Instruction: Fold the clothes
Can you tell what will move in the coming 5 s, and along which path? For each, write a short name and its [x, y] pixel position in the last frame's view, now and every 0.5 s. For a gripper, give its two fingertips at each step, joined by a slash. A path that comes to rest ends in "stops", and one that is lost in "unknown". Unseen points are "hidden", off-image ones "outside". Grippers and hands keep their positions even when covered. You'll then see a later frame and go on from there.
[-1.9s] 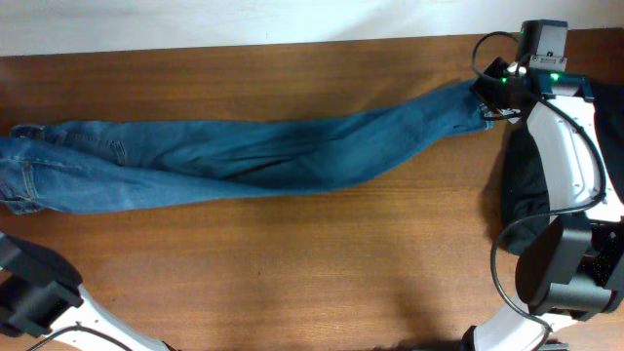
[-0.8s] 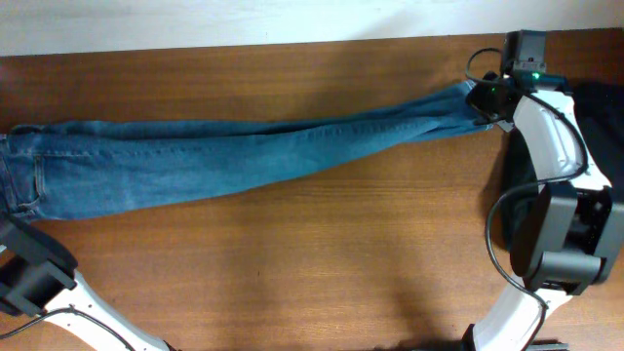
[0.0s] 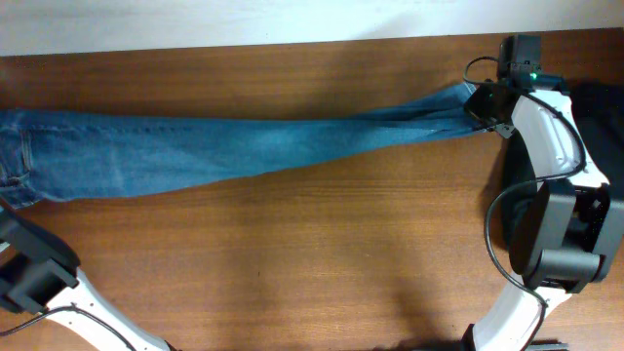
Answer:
blue jeans: [211, 150] [213, 150] [215, 149] [218, 150] [222, 150] [226, 151] [229, 152] [232, 152] [235, 153] [249, 156] [255, 157]
robot's left gripper: outside outside outside outside outside outside/[8, 114] outside/[23, 115] stops
robot's right gripper: [484, 117]/[484, 117] [483, 120]/[483, 120] [483, 123]/[484, 123] [475, 122]/[475, 123] [480, 137]/[481, 137] [481, 138]/[484, 140] [489, 122]/[489, 122] [501, 131]/[501, 131] [503, 128]/[503, 128] [524, 147]/[524, 148] [511, 140]/[512, 140]

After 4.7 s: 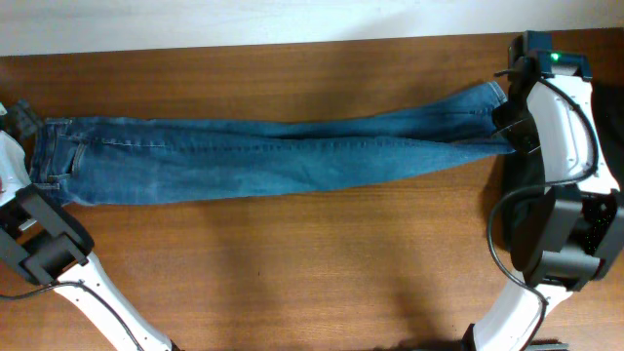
robot's left gripper: outside/[26, 117] outside/[26, 117] outside/[26, 117] outside/[27, 120] outside/[36, 54] [116, 121]/[153, 102] [163, 136]/[202, 122] [191, 132]/[231, 124] [193, 130]/[234, 123] [196, 135]/[236, 128] [197, 137]/[236, 130]
robot's right gripper: [522, 146]/[522, 146] [510, 128]/[512, 130] [497, 97]/[506, 111] [476, 73]/[507, 94] [490, 60]/[537, 62] [417, 97]/[450, 74] [416, 129]/[440, 101] [438, 132]/[466, 102] [435, 145]/[461, 115] [434, 146]/[452, 125] [438, 139]/[447, 128]

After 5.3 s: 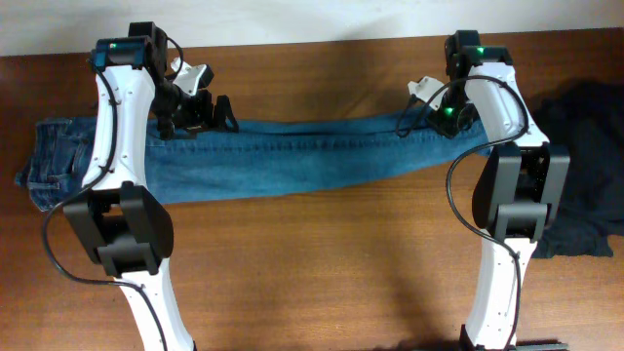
blue jeans: [261, 157] [260, 151] [260, 147] [259, 139] [261, 134] stops
robot's left gripper: [197, 137]/[236, 130] [197, 136]/[236, 129] [197, 134]/[236, 127] [197, 133]/[236, 126] [197, 133]/[236, 126] [197, 133]/[236, 126] [198, 133]/[235, 127] [241, 122]/[270, 128] [303, 57]/[325, 84] [302, 84]/[319, 110] [296, 94]/[306, 109]
robot's right gripper: [442, 131]/[443, 130] [440, 114]/[440, 114] [440, 103]/[440, 103] [441, 76]/[441, 76] [433, 49]/[433, 49] [411, 71]/[451, 65] [432, 66]/[474, 64] [449, 84]/[491, 94] [430, 109]/[466, 131] [468, 110]/[500, 139] [486, 112]/[516, 142]

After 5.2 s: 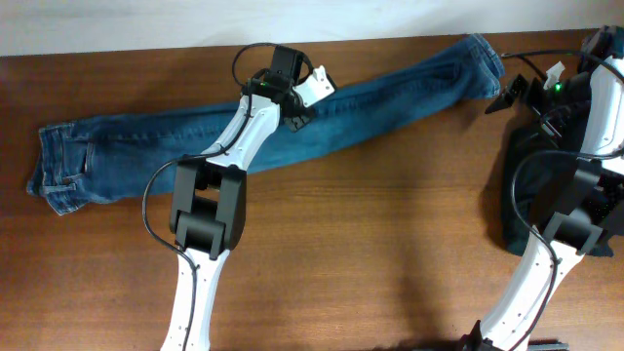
blue jeans: [260, 132] [261, 124] [261, 119] [261, 119] [261, 119] [261, 119] [261, 120] [260, 121] [256, 122] [245, 123] [240, 123]
robot's left gripper: [300, 104]/[303, 109] [301, 106]/[301, 106] [288, 66]/[288, 66] [265, 47]/[295, 78] [238, 72]/[277, 88] [249, 114]/[256, 117] [240, 122]/[240, 122] [215, 145]/[215, 145] [172, 151]/[172, 151] [132, 149]/[132, 149] [131, 146]/[131, 146]
robot's right gripper: [486, 113]/[517, 143] [489, 115]/[521, 145] [490, 117]/[523, 146] [482, 112]/[516, 138] [455, 65]/[470, 69] [445, 75]/[445, 75] [448, 63]/[448, 63] [451, 64]/[451, 64] [468, 81]/[468, 81] [486, 100]/[486, 100] [455, 43]/[455, 43]

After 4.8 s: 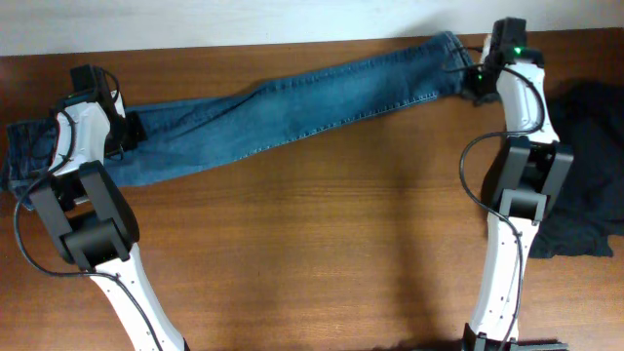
blue jeans: [240, 123] [240, 123] [240, 123] [248, 129] [262, 133] [273, 137] [273, 137] [270, 138] [257, 143] [244, 148] [237, 150]
robot's left gripper: [131, 146]/[131, 146] [131, 146]/[131, 146] [131, 147]/[131, 147] [131, 146]/[131, 146] [117, 118]/[117, 118] [127, 106]/[127, 106] [100, 145]/[100, 145] [103, 165]/[103, 165] [49, 195]/[49, 195] [47, 188]/[69, 178] [71, 134]/[109, 112]
robot's right gripper: [471, 87]/[471, 87] [436, 40]/[436, 40] [429, 61]/[430, 61] [450, 88]/[450, 88] [508, 129]/[508, 129] [510, 130]/[510, 130] [483, 86]/[483, 86] [464, 84]/[465, 84] [463, 84]/[465, 85] [427, 110]/[459, 117] [437, 107]/[480, 117]

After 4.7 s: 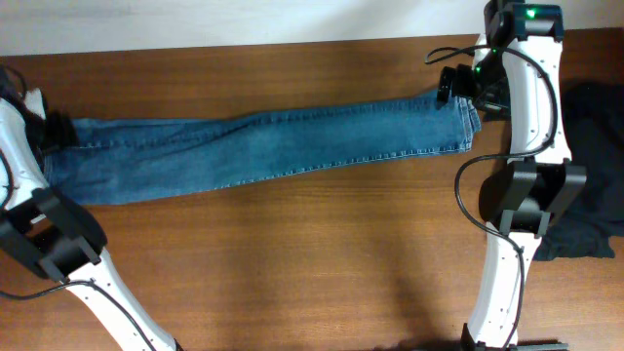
blue jeans: [239, 150] [236, 151] [234, 151] [234, 151] [234, 151] [237, 153] [233, 154] [229, 155] stops
robot's left gripper: [44, 162]/[77, 149] [110, 128]/[146, 109] [154, 129]/[194, 120] [158, 139]/[198, 130] stops
robot's right gripper: [438, 108]/[482, 119] [445, 108]/[487, 113] [457, 109]/[497, 105] [448, 119]/[485, 115] [455, 126]/[471, 125] [471, 133]/[472, 133] [505, 124]/[505, 124] [417, 119]/[418, 119] [386, 126]/[389, 126] [359, 129]/[387, 129] [416, 101]/[416, 101]

